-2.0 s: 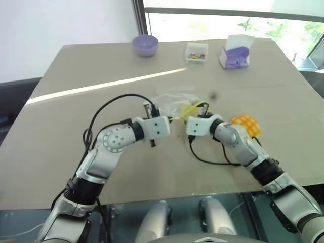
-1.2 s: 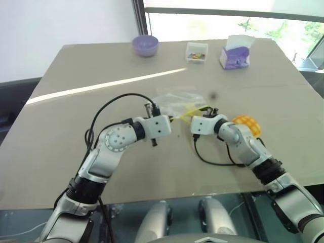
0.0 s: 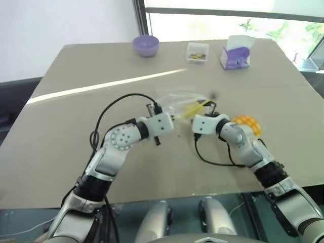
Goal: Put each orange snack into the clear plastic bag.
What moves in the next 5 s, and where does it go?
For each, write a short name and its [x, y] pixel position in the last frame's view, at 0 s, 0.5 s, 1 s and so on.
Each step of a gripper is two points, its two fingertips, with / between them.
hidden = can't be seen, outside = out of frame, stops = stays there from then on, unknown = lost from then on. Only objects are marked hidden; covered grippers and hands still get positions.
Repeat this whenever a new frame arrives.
orange waffle-patterned bun: [246, 127] [246, 127] [246, 127] [235, 116] [211, 107] [198, 110] [194, 107] [197, 108] [198, 108] [198, 107] [195, 106]
clear plastic bag with yellow zip: [183, 107] [180, 100] [183, 96] [184, 95] [186, 97] [184, 100] [177, 100] [179, 101] [181, 102] [184, 101] [183, 104]
left gripper: [175, 116]/[175, 118] [166, 105]/[167, 107] [166, 103]/[167, 105] [166, 102]/[167, 104] [170, 104]/[171, 106] [176, 109]/[177, 111] [181, 116]/[181, 119] [177, 120]/[177, 122] [178, 118]/[178, 120] [180, 114]/[181, 116] [183, 117]/[184, 120]
right gripper: [199, 102]/[192, 120] [215, 99]/[201, 119] [241, 117]/[227, 130] [241, 115]/[230, 124] [218, 107]/[209, 115] [207, 108]/[200, 116] [202, 107]/[195, 115] stops

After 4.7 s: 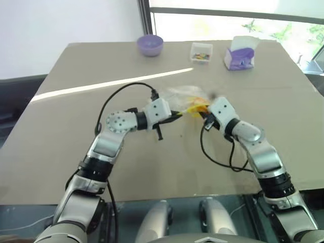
orange waffle-patterned bun: [198, 106] [193, 106] [194, 106] [198, 104] [200, 105] [196, 104] [192, 104] [193, 103] [193, 103] [191, 84] [183, 89]
clear plastic bag with yellow zip: [185, 101] [182, 106] [182, 109] [183, 107] [183, 102] [183, 95] [182, 93] [182, 93] [182, 93] [185, 76] [182, 79]
left gripper: [181, 112]/[182, 115] [184, 120]/[186, 123] [183, 124]/[185, 126] [180, 120]/[182, 122] [179, 110]/[180, 112] [175, 97]/[177, 100] [172, 92]/[173, 94] [173, 92]/[174, 94] [173, 92]/[175, 95] [172, 61]/[174, 63] [181, 63]/[182, 65]
right gripper: [205, 105]/[198, 112] [202, 107]/[196, 114] [202, 107]/[196, 115] [204, 105]/[197, 114] [207, 103]/[200, 112] [211, 97]/[204, 104] [215, 112]/[210, 119] [209, 112]/[204, 119] [210, 112]/[208, 114] [250, 67]/[248, 70] [232, 85]/[227, 92]

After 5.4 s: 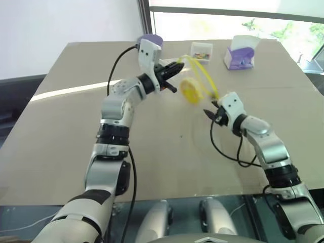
orange waffle-patterned bun: [191, 91] [188, 95] [189, 96] [189, 98] [197, 103] [205, 109] [212, 114] [210, 114] [208, 115] stops
clear plastic bag with yellow zip: [187, 82] [184, 84] [185, 84] [185, 86] [191, 96] [196, 106] [200, 115] [199, 115] [197, 115] stops
left gripper: [182, 62]/[184, 64] [183, 65]/[184, 67] [183, 66]/[185, 68] [183, 67]/[185, 69] [183, 86]/[185, 88] [183, 105]/[184, 108] [181, 121]/[183, 124] [180, 121]/[182, 124] [179, 121]/[181, 124] stops
right gripper: [212, 102]/[204, 109] [214, 96]/[208, 106] [213, 104]/[205, 114] [213, 108]/[204, 117] [219, 115]/[210, 125] [224, 122]/[217, 132] [233, 131]/[226, 141] [215, 125]/[210, 135] [196, 120]/[193, 128] [181, 115]/[180, 122] [180, 115]/[180, 122]

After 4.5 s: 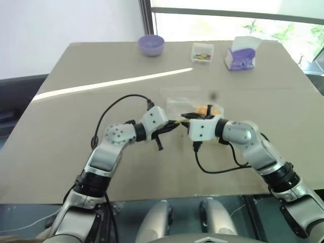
orange waffle-patterned bun: [208, 115] [207, 115] [207, 115] [207, 115] [207, 115] [209, 116] [209, 114] [209, 113] [203, 114] stops
clear plastic bag with yellow zip: [196, 114] [196, 113] [196, 113] [196, 113] [196, 113] [196, 113] [196, 112] [196, 112] [192, 112] stops
left gripper: [178, 121]/[180, 124] [178, 120]/[180, 122] [178, 119]/[180, 121] [178, 119]/[180, 121] [178, 120]/[180, 122] [177, 121]/[179, 124] [177, 121]/[179, 124] [177, 120]/[179, 123] [171, 116]/[173, 119] stops
right gripper: [181, 115]/[180, 122] [180, 115]/[180, 122] [180, 116]/[180, 122] [180, 117]/[180, 121] [185, 118]/[185, 121] [196, 120]/[196, 124] [218, 118]/[218, 121] [227, 117]/[227, 120] [227, 118]/[223, 131] [220, 119]/[212, 133] [213, 123]/[210, 129]

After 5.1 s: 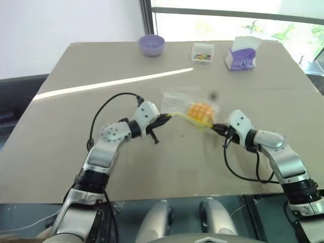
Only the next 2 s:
orange waffle-patterned bun: [200, 114] [207, 106] [220, 76] [215, 91] [211, 107]
clear plastic bag with yellow zip: [190, 111] [195, 103] [215, 69] [208, 91] [202, 113]
left gripper: [170, 114]/[172, 116] [176, 104]/[178, 106] [192, 51]/[194, 53] [179, 79]/[186, 88] [166, 107]/[177, 123]
right gripper: [212, 125]/[211, 128] [224, 106]/[223, 108] [246, 49]/[244, 52] [248, 82]/[240, 91] [250, 114]/[236, 130]

